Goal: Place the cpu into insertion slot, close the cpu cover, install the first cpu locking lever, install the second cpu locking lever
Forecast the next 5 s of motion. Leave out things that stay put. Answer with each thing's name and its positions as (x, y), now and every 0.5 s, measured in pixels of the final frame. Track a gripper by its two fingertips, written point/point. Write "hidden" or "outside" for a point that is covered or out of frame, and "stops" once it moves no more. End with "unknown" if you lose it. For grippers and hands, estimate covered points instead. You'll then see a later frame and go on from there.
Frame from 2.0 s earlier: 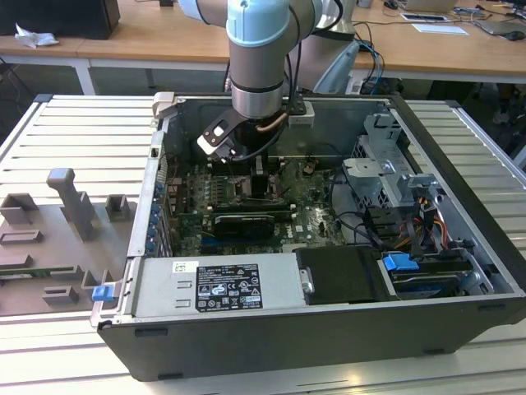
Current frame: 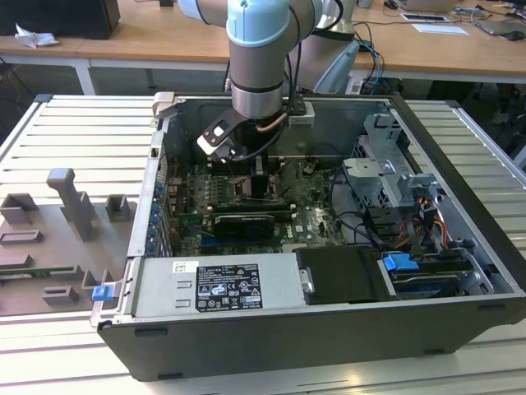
gripper: (259, 200)/(257, 181) (259, 200)/(257, 180) (259, 199)/(257, 182) (259, 199)/(257, 182) (259, 199)/(257, 182) (259, 200)/(257, 181) (259, 197)/(257, 178) (258, 188)/(258, 187) stops

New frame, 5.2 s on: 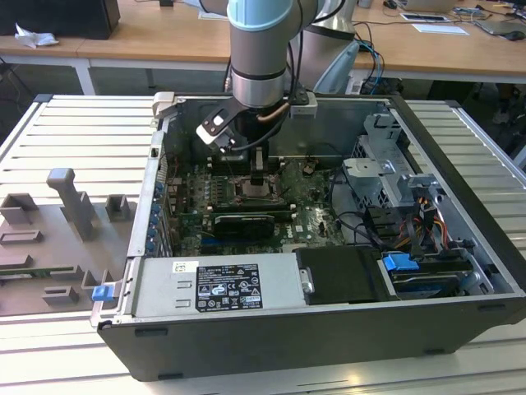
gripper: (258, 185)/(258, 185) (258, 185)/(258, 184) (258, 183)/(258, 183) (258, 178)/(258, 177) (259, 176)/(259, 176) (260, 178)/(260, 177) (260, 173)/(260, 173) (261, 168)/(261, 168) (263, 165)/(263, 164) stops

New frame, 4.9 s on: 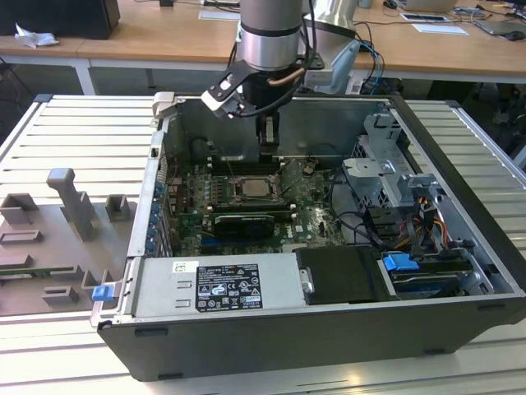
gripper: (266, 164)/(266, 164) (266, 164)/(266, 164) (269, 164)/(269, 164) (271, 164)/(271, 164) (273, 164)/(273, 164) (275, 164)/(275, 164) (278, 164)/(278, 164) (283, 165)/(283, 165) stops

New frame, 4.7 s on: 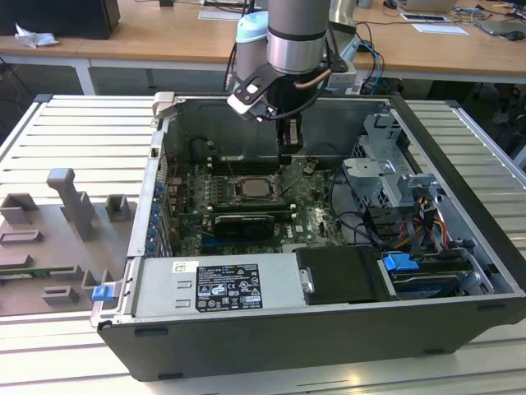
gripper: (285, 165)/(285, 165) (286, 165)/(286, 165) (292, 165)/(292, 165) (297, 166)/(297, 165) (302, 166)/(302, 166) (308, 166)/(308, 166) (309, 169)/(309, 169) (307, 171)/(307, 171) (306, 171)/(306, 171) (304, 171)/(304, 171) (299, 172)/(298, 171)

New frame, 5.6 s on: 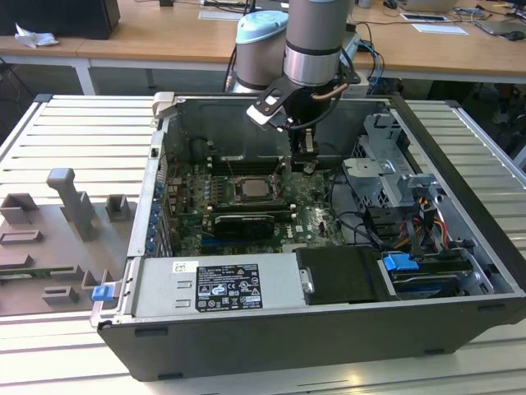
metal CPU socket cover: (278, 174) (276, 174) (274, 175) (269, 179) (264, 183) (259, 186) stops
gripper: (297, 172)/(297, 171) (295, 172)/(295, 171) (291, 172)/(291, 172) (290, 172)/(290, 172) (285, 172)/(285, 172) (280, 173)/(280, 173) (276, 176)/(276, 175) (271, 177)/(271, 177) (263, 179)/(263, 179) stops

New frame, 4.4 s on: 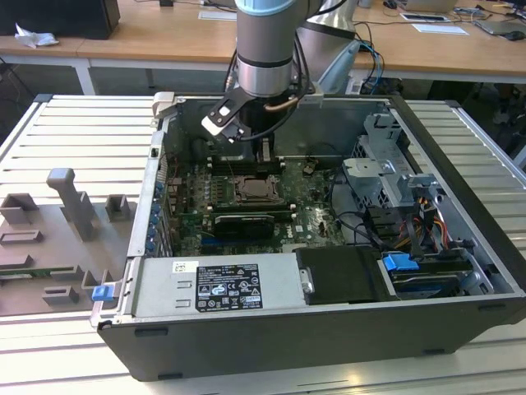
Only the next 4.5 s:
gripper: (261, 180)/(261, 179) (260, 180)/(260, 180) (259, 180)/(259, 180) (257, 180)/(257, 180) (256, 180)/(256, 179) (257, 170)/(257, 170) (257, 161)/(257, 161) stops

